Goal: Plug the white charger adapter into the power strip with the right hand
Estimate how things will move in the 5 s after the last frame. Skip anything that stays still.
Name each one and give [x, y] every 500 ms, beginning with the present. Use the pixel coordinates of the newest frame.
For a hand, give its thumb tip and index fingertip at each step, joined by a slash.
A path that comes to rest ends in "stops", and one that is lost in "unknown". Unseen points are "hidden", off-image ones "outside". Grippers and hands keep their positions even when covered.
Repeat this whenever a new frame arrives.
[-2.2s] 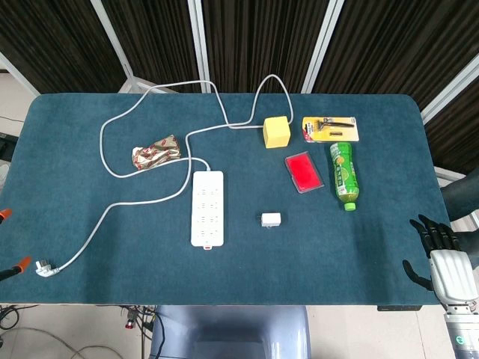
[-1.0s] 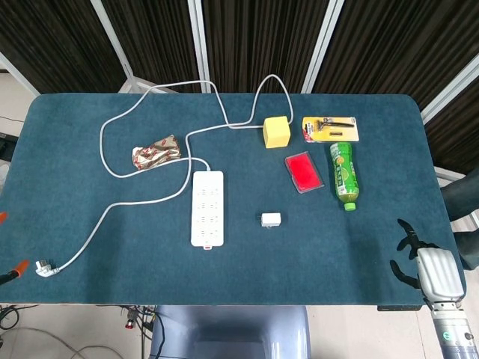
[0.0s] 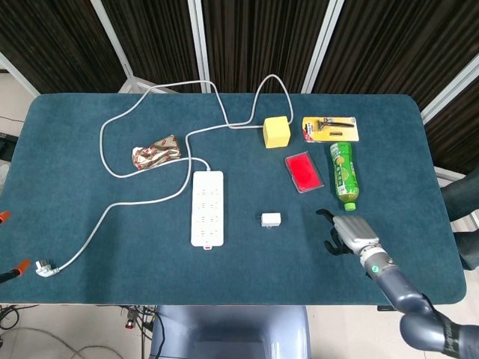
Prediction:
white charger adapter: [271, 220] [271, 220] [271, 220] [268, 219] [261, 219] [256, 220] stops
right hand: [326, 242]/[317, 212] [302, 242]/[293, 214] [296, 243]/[289, 214] [289, 244]/[280, 216] [280, 244]/[270, 216] [275, 239]/[266, 206] [275, 230]/[267, 194] [270, 230]/[260, 201] [259, 225]/[251, 200] [258, 228]/[251, 205] [257, 228]/[252, 210]

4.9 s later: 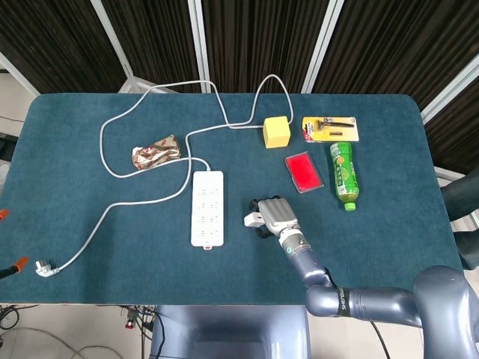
white charger adapter: [256, 220] [256, 220] [255, 220] [256, 220] [254, 219] [254, 216] [256, 211] [245, 204] [230, 202] hidden hidden
right hand: [257, 228]/[251, 209] [258, 228]/[254, 211] [256, 228]/[253, 212] [257, 227]/[254, 211] [256, 226]/[253, 210] [256, 224]/[253, 208] [259, 218]/[254, 202] [248, 211]/[244, 195] [226, 209]/[222, 193] [216, 208]/[213, 192] [215, 207]/[213, 191]

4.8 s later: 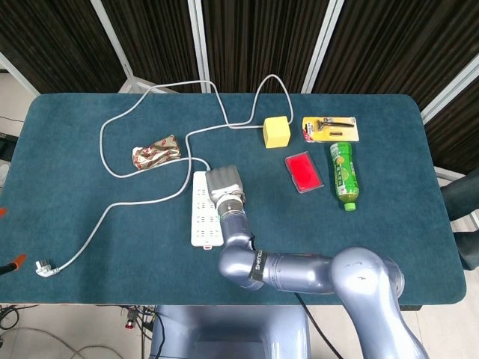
robot's right hand: [220, 187] [217, 188] [215, 189] [215, 191] [218, 192] [220, 191] [220, 192] [220, 192] [217, 193] stops

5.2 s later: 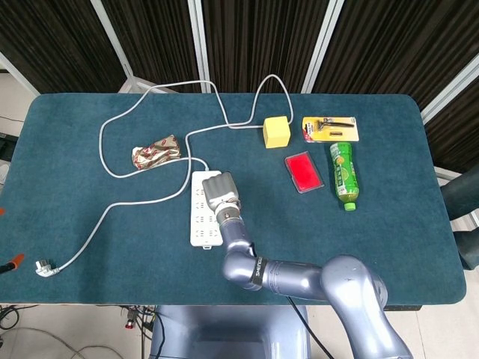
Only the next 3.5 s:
left hand: [23, 255]/[3, 211] [23, 255]/[3, 210] [22, 254]/[3, 210] [22, 254]/[1, 210] [21, 254]/[1, 211] [16, 253]/[0, 212] [13, 252]/[0, 210] [16, 247]/[0, 205]
right hand: [214, 210]/[210, 195] [213, 211]/[209, 196] [212, 212]/[208, 197] [212, 213]/[206, 195] [216, 216]/[200, 183] [241, 216]/[225, 169] [327, 219]/[325, 168] [391, 266]/[400, 218]

